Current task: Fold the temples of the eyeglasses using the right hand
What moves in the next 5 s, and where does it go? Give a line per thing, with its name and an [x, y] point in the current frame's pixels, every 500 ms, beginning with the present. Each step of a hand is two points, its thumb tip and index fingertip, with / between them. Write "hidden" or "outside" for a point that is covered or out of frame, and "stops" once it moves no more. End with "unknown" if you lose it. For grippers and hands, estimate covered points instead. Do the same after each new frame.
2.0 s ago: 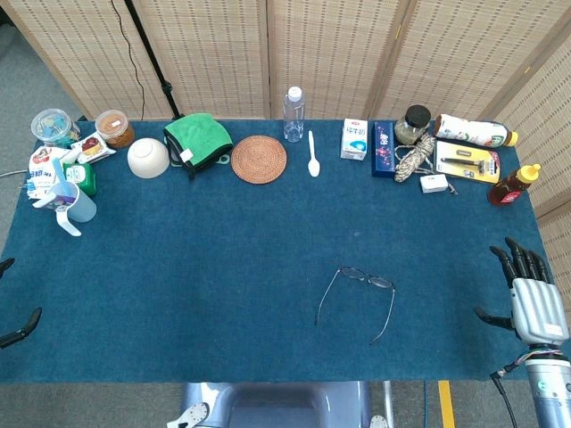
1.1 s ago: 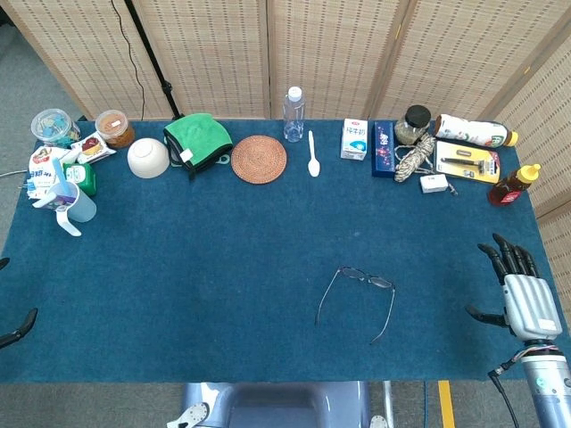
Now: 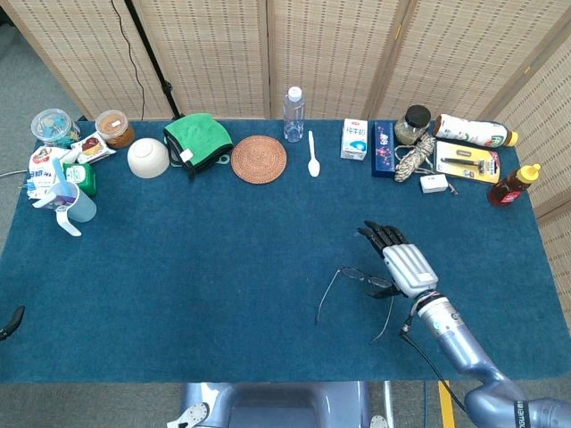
thin-framed eyeglasses: [360, 291] [360, 291] [363, 286] [370, 277] [379, 267] [385, 261] [383, 265] stops
right robot hand: [368, 293]/[358, 229] [360, 288]/[348, 228] [364, 283]/[354, 225] [373, 276]/[366, 220] [385, 267]/[381, 211] [394, 260]/[393, 205] [390, 267]/[387, 211] [389, 281]/[378, 224] [399, 291]/[382, 240] [409, 294]/[392, 246] [411, 294]/[396, 248]

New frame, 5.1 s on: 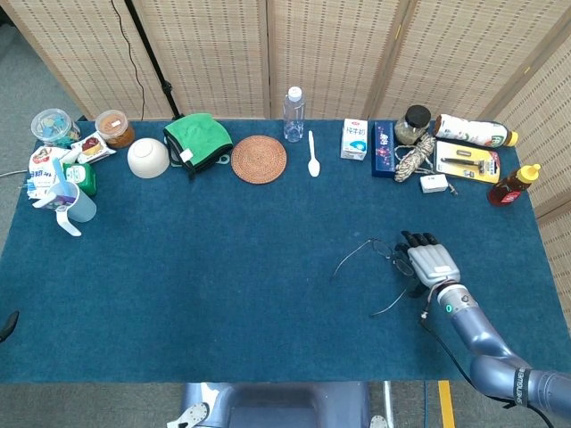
left robot hand: [17, 312]/[0, 261] [13, 313]/[0, 262] [8, 314]/[0, 263] [8, 314]/[0, 263] [12, 313]/[0, 262] [16, 312]/[0, 261] [13, 313]/[0, 262] [5, 315]/[0, 264] [0, 317]/[0, 267] [2, 317]/[0, 266] [15, 315]/[0, 264]
right robot hand: [410, 294]/[396, 249] [407, 293]/[393, 251] [402, 289]/[391, 255] [402, 285]/[393, 257] [405, 282]/[396, 254] [404, 280]/[393, 244] [377, 276]/[365, 230] [335, 271]/[321, 214] [335, 272]/[315, 220] [350, 276]/[332, 223] [384, 277]/[368, 224]

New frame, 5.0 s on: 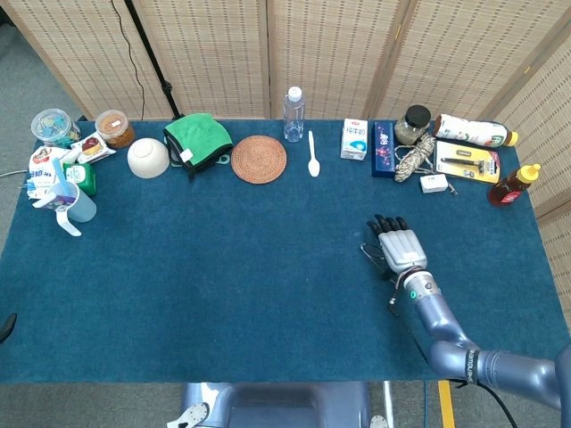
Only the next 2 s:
thin-framed eyeglasses: [385, 260] [385, 257] [391, 249] stops
right robot hand: [384, 277]/[368, 224] [397, 271]/[384, 224] [403, 274]/[391, 225] [418, 277]/[410, 221] [433, 284]/[435, 223]

